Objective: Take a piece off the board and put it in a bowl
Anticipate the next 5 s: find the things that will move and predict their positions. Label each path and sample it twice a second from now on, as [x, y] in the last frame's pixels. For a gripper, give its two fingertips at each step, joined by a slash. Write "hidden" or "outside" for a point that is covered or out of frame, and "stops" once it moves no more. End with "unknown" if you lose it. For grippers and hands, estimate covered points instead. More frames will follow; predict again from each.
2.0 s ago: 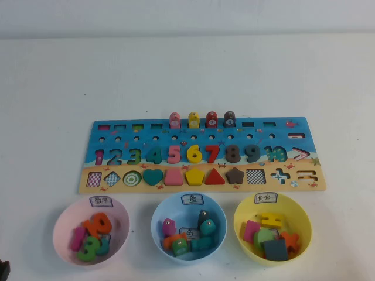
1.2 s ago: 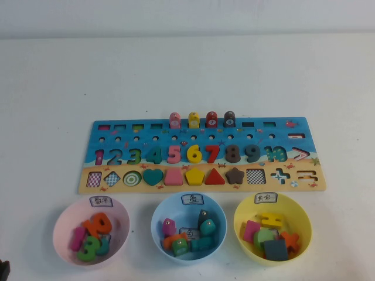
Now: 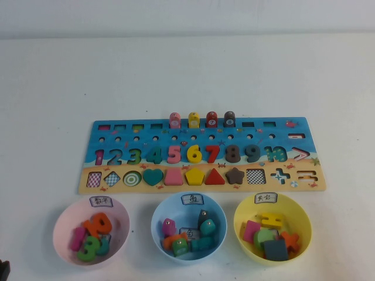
robot's right gripper: outside outside outside [342, 168]/[342, 168] [273, 146]/[273, 146] [252, 145]/[266, 144] [242, 142]/[261, 141] [244, 148]/[264, 146] [246, 149]/[262, 147] stops

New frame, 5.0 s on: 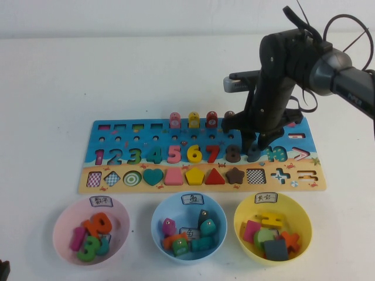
dark blue number 9 piece: [253, 153] [267, 142] [265, 170] [182, 215] [116, 232] [111, 233] [118, 234] [121, 235] stops
robot's right gripper: [248, 148]/[260, 146] [251, 127]/[264, 125] [273, 164]/[287, 160] [168, 211]/[182, 204] [99, 229]/[113, 220] [102, 227]/[116, 219] [109, 228]/[122, 220] [105, 229]/[124, 217] [76, 219]/[88, 212] [175, 250]/[178, 247] outside

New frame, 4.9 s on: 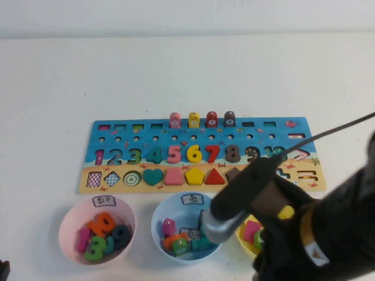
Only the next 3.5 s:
robot's right gripper: outside/[262, 278] outside [304, 256]/[304, 256] outside outside outside outside outside

